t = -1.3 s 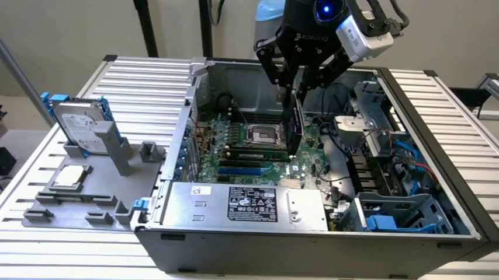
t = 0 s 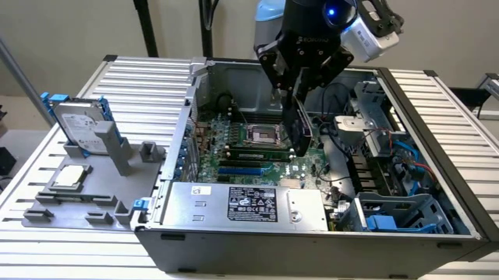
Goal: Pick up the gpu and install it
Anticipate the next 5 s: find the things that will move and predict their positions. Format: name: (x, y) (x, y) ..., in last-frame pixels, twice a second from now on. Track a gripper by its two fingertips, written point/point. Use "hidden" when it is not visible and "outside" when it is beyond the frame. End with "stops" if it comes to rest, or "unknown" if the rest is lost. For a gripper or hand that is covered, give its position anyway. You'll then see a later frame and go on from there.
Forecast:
gripper: (297, 105)/(286, 106) (296, 106)/(286, 107) (296, 107)/(287, 108) (296, 108)/(287, 110) (295, 109)/(287, 112) (295, 110)/(287, 114) (294, 111)/(287, 115) (294, 112)/(288, 117) (293, 114)/(288, 119) stops

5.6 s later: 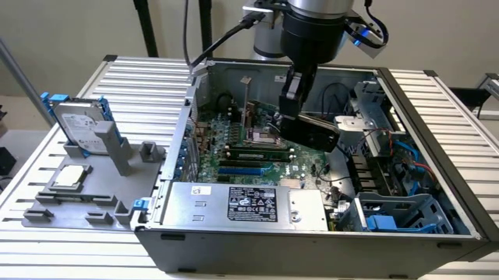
black graphics card: (291, 127) (290, 128) (288, 129) (284, 130) (281, 131) (272, 134) (263, 138) (253, 142) (244, 145) (243, 148) (241, 151)
gripper: (292, 119)/(289, 125) (291, 121)/(289, 127) (291, 123)/(290, 129) (290, 124)/(290, 131) (283, 127)/(283, 134) (271, 130)/(271, 136) (258, 133)/(257, 140) (246, 136)/(246, 143) (245, 140)/(245, 146) (245, 143)/(244, 150) (244, 146)/(243, 153)

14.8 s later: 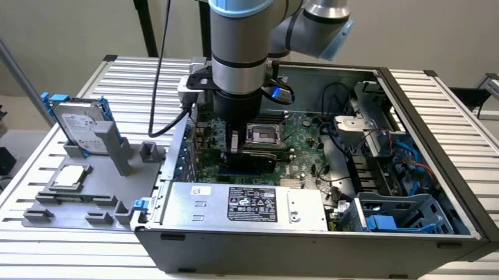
gripper: (235, 156)/(235, 163) (235, 157)/(235, 163) (235, 157)/(234, 163) (235, 157)/(234, 163) (234, 157)/(234, 164) (235, 157)/(235, 164) (235, 157)/(235, 164) (235, 157)/(235, 164) (235, 155)/(235, 165) (235, 150)/(235, 160) (235, 144)/(235, 154)

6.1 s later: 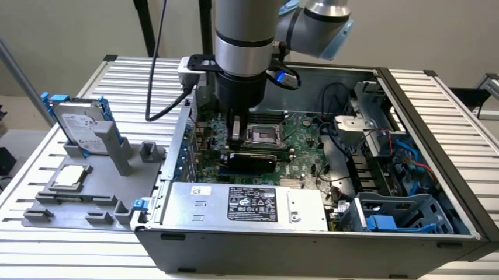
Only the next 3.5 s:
gripper: (235, 148)/(235, 148) (235, 150)/(235, 150) (235, 151)/(235, 151) (235, 152)/(235, 152) (235, 151)/(235, 151) (235, 145)/(235, 145) (231, 144)/(231, 145) (225, 144)/(225, 144)

